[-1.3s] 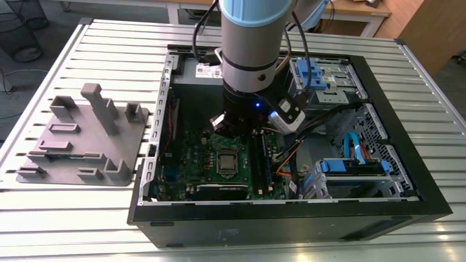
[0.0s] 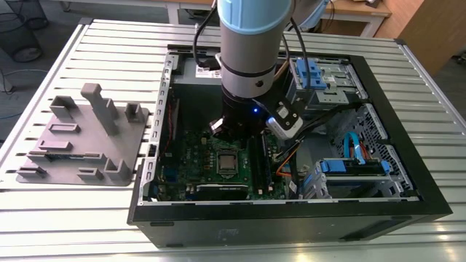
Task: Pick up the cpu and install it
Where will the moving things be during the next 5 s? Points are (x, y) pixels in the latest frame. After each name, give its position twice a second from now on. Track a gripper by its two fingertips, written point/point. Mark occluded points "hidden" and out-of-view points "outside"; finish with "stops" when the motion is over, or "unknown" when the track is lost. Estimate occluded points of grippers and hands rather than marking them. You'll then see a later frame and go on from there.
gripper: (245, 149)/(244, 149) (244, 149)/(243, 149) (243, 151)/(243, 151) (243, 152)/(243, 152) (243, 152)/(243, 152) (243, 153)/(243, 153) (243, 154)/(243, 154) (243, 157)/(243, 157) (243, 161)/(243, 161) stops

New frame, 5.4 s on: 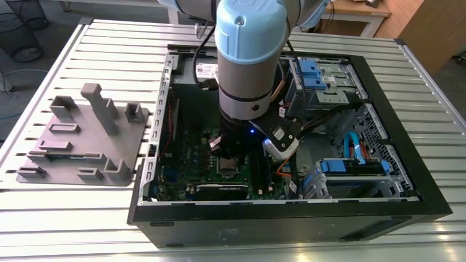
gripper: (243, 165)/(243, 165) (243, 167)/(243, 167) (243, 167)/(243, 167) (243, 167)/(243, 167) (243, 167)/(243, 167) (243, 169)/(243, 169) (244, 170)/(243, 170) (244, 171)/(244, 171) stops

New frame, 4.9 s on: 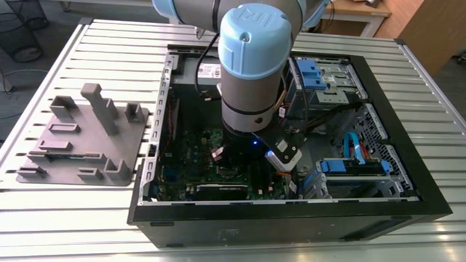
gripper: (246, 174)/(245, 174) (246, 174)/(246, 174) (246, 175)/(246, 175) (246, 175)/(246, 175) (246, 177)/(246, 177) (246, 177)/(246, 177) (247, 175)/(247, 176) (248, 173)/(247, 173) (247, 173)/(246, 173) (241, 171)/(241, 172) (236, 168)/(236, 168)

